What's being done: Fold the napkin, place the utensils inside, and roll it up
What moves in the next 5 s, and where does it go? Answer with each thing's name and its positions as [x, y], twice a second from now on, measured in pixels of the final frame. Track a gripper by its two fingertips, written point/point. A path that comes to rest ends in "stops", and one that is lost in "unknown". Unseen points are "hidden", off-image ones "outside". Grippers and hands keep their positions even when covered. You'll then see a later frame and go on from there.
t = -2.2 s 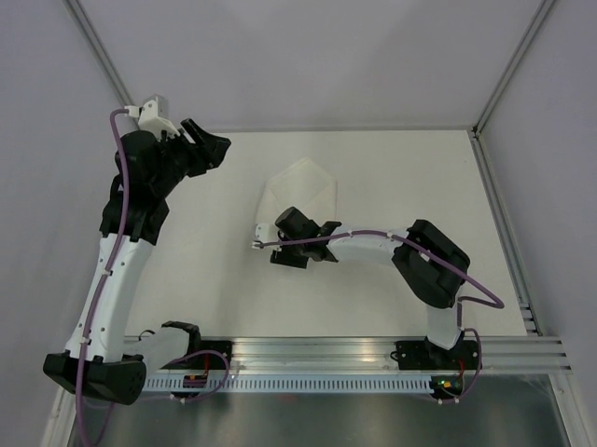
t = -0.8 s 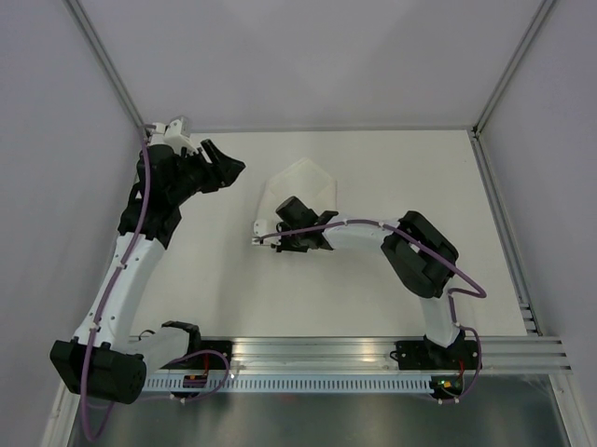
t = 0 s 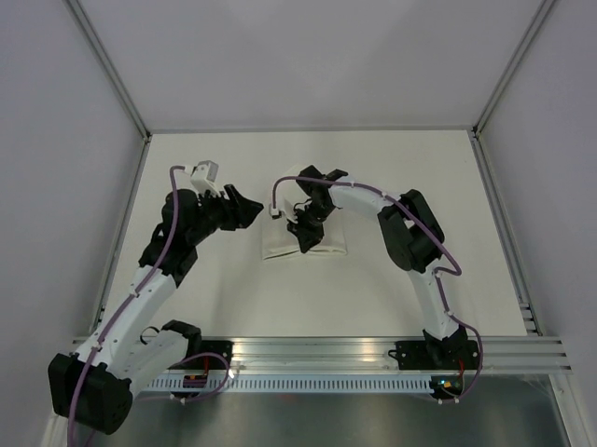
white cloth napkin: [302, 217] [315, 224] [321, 229] stops
robot's left gripper: [247, 204]/[261, 204] [278, 240]/[291, 247] [296, 251]/[307, 264] [310, 252]/[319, 268] [314, 257]/[320, 270] [325, 266]/[325, 266] stops
robot's right gripper: [303, 252]/[303, 249] [311, 260]/[311, 258] [316, 264]/[316, 263] [319, 265]/[319, 264] [321, 266]/[321, 265] [326, 265]/[327, 262] [334, 251]/[334, 244] [349, 239]/[352, 228] [346, 252]/[348, 237] [331, 263]/[331, 246] [327, 264]/[325, 251]

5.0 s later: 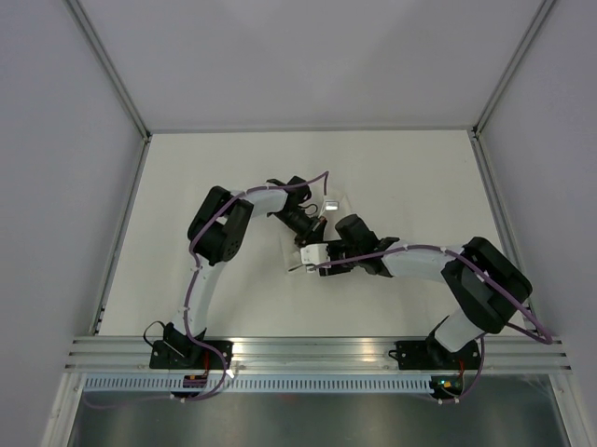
white cloth napkin: [322, 233] [322, 230] [325, 230] [332, 232] [334, 233] [334, 234] [335, 232] [336, 232] [335, 234] [333, 238] [333, 239]
robot's left gripper: [324, 264]/[324, 264] [319, 259]/[321, 260] [310, 233]/[314, 235] [289, 224]/[297, 227] [317, 247]/[323, 258] [327, 252]/[331, 266] [331, 257]/[332, 260] [336, 258]/[337, 261] [337, 261]/[338, 263] [336, 268]/[336, 269] [336, 269]/[336, 270]
robot's right gripper: [327, 264]/[325, 251] [326, 263]/[324, 258] [327, 262]/[325, 258] [333, 262]/[332, 259] [334, 262]/[333, 260] [334, 262]/[333, 259] [334, 260]/[333, 258] [340, 249]/[341, 241] [371, 205]/[378, 196] [355, 257]/[359, 238] [345, 273]/[345, 256]

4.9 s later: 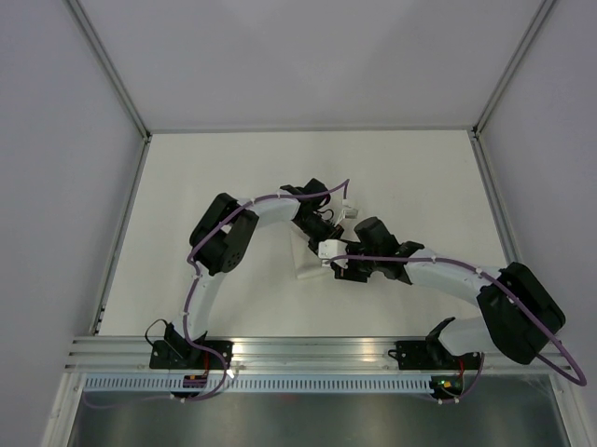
white cloth napkin: [333, 239] [333, 239] [330, 237] [332, 237] [337, 237] [338, 241] [339, 242] [341, 242] [346, 243] stops
robot's left gripper: [336, 269]/[336, 270] [335, 269]/[336, 270] [329, 255]/[331, 257] [304, 232]/[308, 233] [307, 240]/[313, 245] [328, 250]/[334, 263] [335, 260]/[339, 274] [339, 266]/[339, 269] [346, 269]/[346, 269] stops
robot's right gripper: [345, 273]/[345, 255] [343, 267]/[343, 261] [340, 262]/[340, 262] [340, 261]/[340, 260] [341, 262]/[340, 262] [343, 267]/[343, 267] [344, 269]/[344, 269] [346, 269]/[346, 269] [350, 269]/[350, 264] [364, 237]/[368, 228] [359, 274]/[361, 256]

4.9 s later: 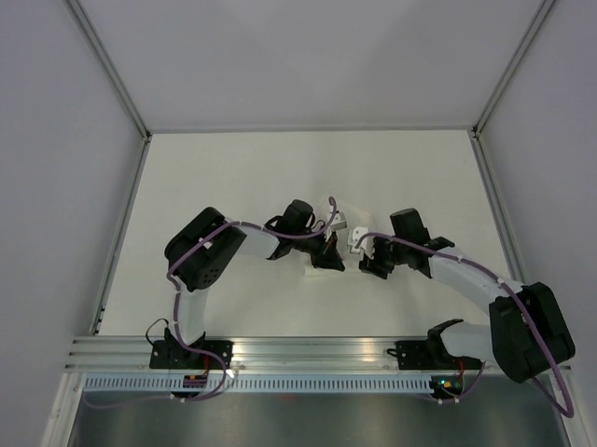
white cloth napkin: [347, 245] [346, 247] [341, 250] [336, 251] [333, 251] [335, 252] [335, 252] [336, 252] [340, 248] [340, 248] [344, 251]
robot's left gripper: [344, 269]/[344, 269] [344, 271]/[344, 271] [339, 268]/[341, 272] [325, 238]/[329, 243] [285, 187]/[295, 192] [314, 225]/[322, 234] [332, 271]/[336, 285] [335, 269]/[337, 275] [342, 267]/[342, 267] stops
robot's right gripper: [362, 270]/[364, 252] [349, 275]/[348, 261] [345, 271]/[344, 266] [341, 274]/[340, 270] [337, 272]/[336, 270] [339, 277]/[339, 276] [339, 276]/[340, 276] [340, 276]/[340, 276] [345, 267]/[345, 263] [364, 248]/[366, 237] [360, 272]/[361, 253]

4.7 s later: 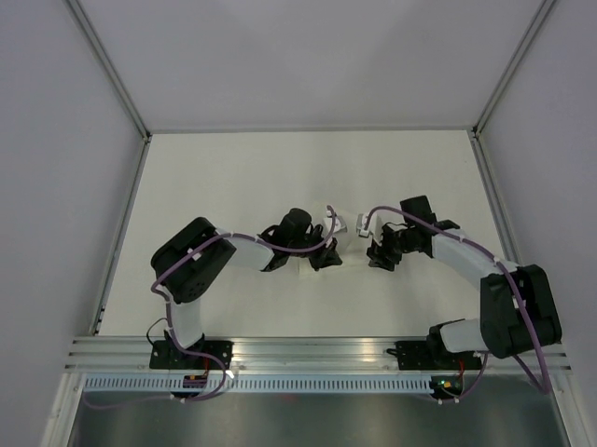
white cloth napkin: [344, 250] [344, 252] [336, 251] [329, 253] [330, 255] [333, 255] stops
robot's left gripper: [341, 262]/[341, 262] [344, 267]/[344, 267] [333, 259]/[335, 263] [299, 237]/[307, 242] [291, 208]/[301, 214] [328, 251]/[335, 265] [334, 262]/[339, 281] [342, 268]/[343, 273] [345, 265]/[346, 270] [346, 261]/[347, 265] [344, 262]/[344, 263]
robot's right gripper: [368, 264]/[371, 247] [358, 270]/[357, 255] [352, 265]/[351, 259] [340, 267]/[339, 263] [344, 272]/[344, 270] [346, 273]/[347, 272] [347, 274]/[348, 274] [349, 274]/[350, 274] [352, 267]/[353, 263] [374, 234]/[377, 225] [366, 264]/[369, 245]

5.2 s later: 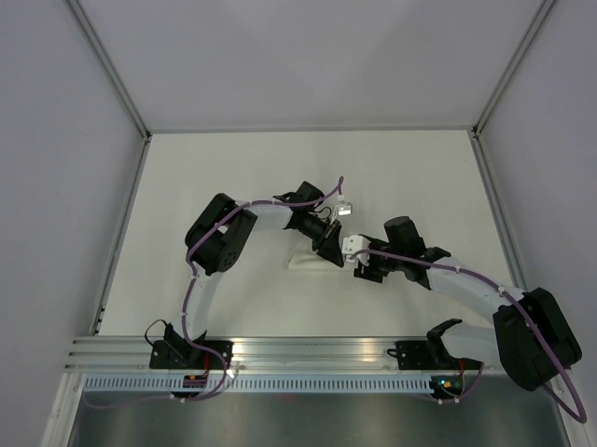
robot's left gripper: [342, 265]/[343, 266] [341, 267]/[341, 268] [336, 239]/[338, 243] [305, 223]/[310, 228] [326, 253]/[334, 270] [341, 260]/[345, 277] [345, 267]/[345, 267] stops
robot's right gripper: [358, 272]/[360, 251] [353, 269]/[353, 265] [355, 263]/[355, 259] [355, 260]/[355, 257] [355, 270]/[355, 269] [356, 273]/[356, 272] [357, 272]/[357, 271] [362, 253]/[363, 244] [373, 251]/[380, 233] [351, 274]/[355, 252] [351, 266]/[351, 261]

